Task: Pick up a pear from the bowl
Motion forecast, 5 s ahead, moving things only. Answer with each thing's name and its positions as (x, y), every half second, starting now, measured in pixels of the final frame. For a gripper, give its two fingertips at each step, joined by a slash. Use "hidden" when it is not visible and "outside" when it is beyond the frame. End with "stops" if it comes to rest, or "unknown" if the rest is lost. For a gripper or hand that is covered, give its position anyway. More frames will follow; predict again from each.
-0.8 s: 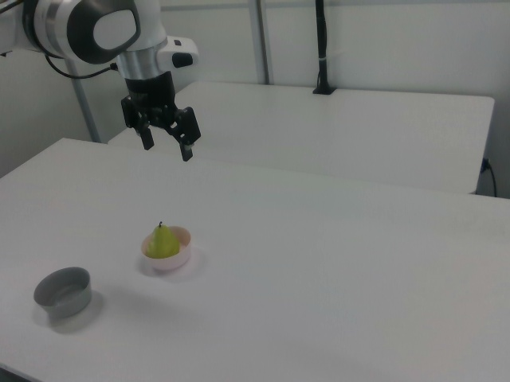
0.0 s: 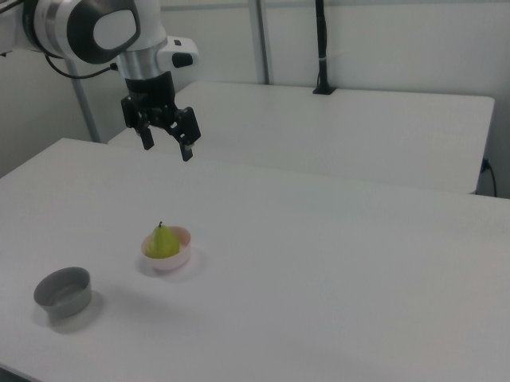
green pear: (163, 244) (163, 244) (163, 244) (163, 244) (163, 244) (163, 244) (163, 244) (165, 244) (172, 232) (182, 214) (193, 195)
gripper: (187, 159)/(152, 149) (189, 159)/(153, 149) (189, 158)/(148, 154) (174, 179)/(134, 180) (178, 207)/(141, 206) (173, 225)/(138, 223) (176, 235)/(142, 232) (179, 244)/(151, 243) (177, 245)/(155, 244) (179, 228)/(157, 227) (195, 193)/(172, 192)

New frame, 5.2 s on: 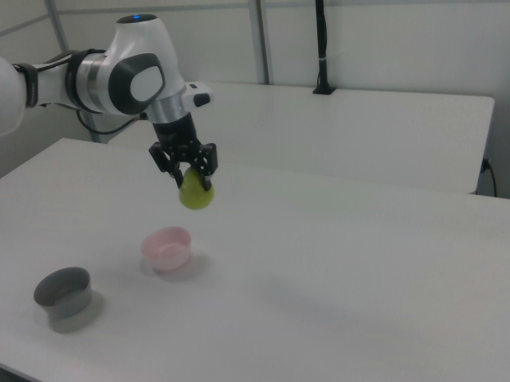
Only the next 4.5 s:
green pear: (196, 189) (233, 213) (269, 236) (292, 253) (296, 262) stops
gripper: (207, 188)/(183, 187) (260, 203)/(234, 201) (299, 240)/(273, 237) (306, 254)/(281, 250) (309, 261)/(284, 258) (312, 260)/(283, 255) (305, 231)/(267, 223) (236, 179)/(200, 171) (180, 153)/(147, 145) (182, 151)/(145, 145)

